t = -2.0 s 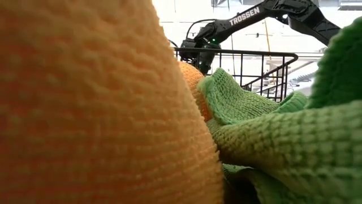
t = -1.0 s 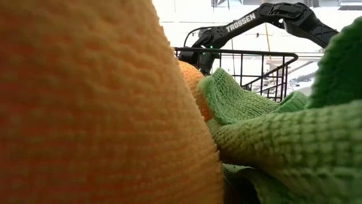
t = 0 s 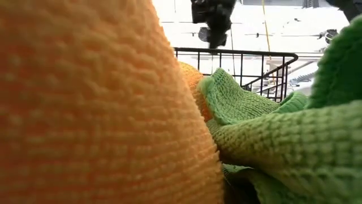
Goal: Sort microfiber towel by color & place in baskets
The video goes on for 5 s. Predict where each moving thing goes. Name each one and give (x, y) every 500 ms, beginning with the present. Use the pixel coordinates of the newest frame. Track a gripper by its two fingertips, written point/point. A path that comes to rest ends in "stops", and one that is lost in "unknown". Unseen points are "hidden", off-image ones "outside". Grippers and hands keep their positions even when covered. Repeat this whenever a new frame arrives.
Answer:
orange towel with white tag: (102, 108) (102, 108) (102, 108) (102, 108) (101, 108) (98, 114) (108, 137) (130, 101) (120, 1) hidden hidden
green towel: (297, 133) (297, 133) (297, 133) (297, 133) (297, 133) (297, 133) (299, 136) (301, 140) stops
robot's left gripper: (153, 39)/(156, 36) (156, 25)/(157, 17) (121, 0)/outside outside outside (140, 91)/(86, 74) (145, 150)/(107, 187) (145, 117)/(143, 118) outside outside outside
robot's right gripper: (211, 50)/(211, 51) (257, 37)/(256, 39) (273, 59)/(272, 60) (271, 53)/(270, 55) (277, 50)/(276, 52) (279, 46)/(278, 47) (282, 44)/(280, 45) (288, 25)/(286, 28) outside outside outside

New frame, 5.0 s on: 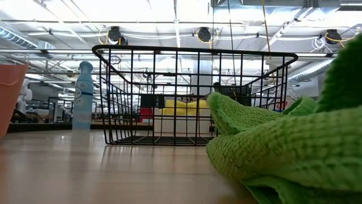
orange towel with white tag: hidden (155, 2) (170, 10) (171, 22) (172, 34) (171, 65) (172, 90) (175, 109) (176, 120) stops
robot's left gripper: outside outside outside (191, 4)/(191, 3) (190, 18)/(190, 17) (189, 57)/(190, 57) (183, 67)/(187, 67) (182, 66)/(185, 65) (193, 50)/(195, 45) (196, 42)/(198, 35) (200, 38)/(203, 30)
robot's right gripper: outside outside (201, 16)/(200, 20) (198, 26)/(199, 26) (237, 17)/(234, 24) (304, 20)/(288, 37) outside/(357, 51) outside outside outside outside

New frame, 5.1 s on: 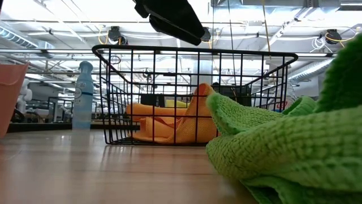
robot's left gripper: (201, 37)/(204, 30) (199, 38)/(201, 32) (199, 39)/(201, 32) (203, 30)/(205, 20) (217, 6)/outside outside outside/(182, 4) (199, 11)/(203, 7) outside outside outside

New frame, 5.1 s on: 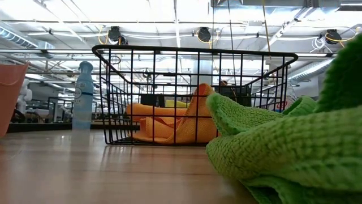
orange towel: hidden hidden (222, 16) (223, 62) (223, 90) (222, 93) (224, 94) stops
robot's right gripper: outside outside outside (222, 63)/(221, 63) (225, 90)/(225, 90) (220, 87)/(219, 88) (230, 49)/(226, 56) (270, 17)/(259, 30) outside outside outside

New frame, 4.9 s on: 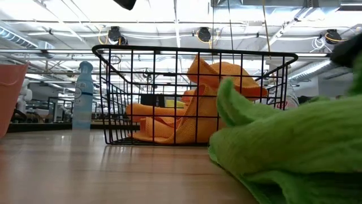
green towel: (300, 145) (297, 142) (249, 20) hidden hidden hidden hidden hidden hidden (2, 28) hidden

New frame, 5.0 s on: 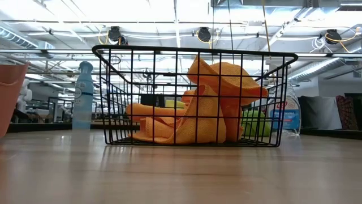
green towel: (250, 124) (250, 124) (250, 124) (250, 124) (250, 124) (246, 108) (239, 82) (233, 58) (230, 45) (227, 31) (225, 22)
robot's left gripper: outside outside (67, 35)/(48, 31) (131, 9)/(135, 14) (150, 37)/(156, 42) (160, 34)/(164, 36) (160, 34)/(164, 37) (173, 19)/(177, 16) outside outside outside
robot's right gripper: outside outside (254, 39)/(254, 36) (255, 77)/(258, 75) (251, 107)/(255, 102) (245, 135)/(249, 131) (244, 114)/(245, 114) (242, 41)/(242, 41) (243, 0)/(243, 1) outside outside

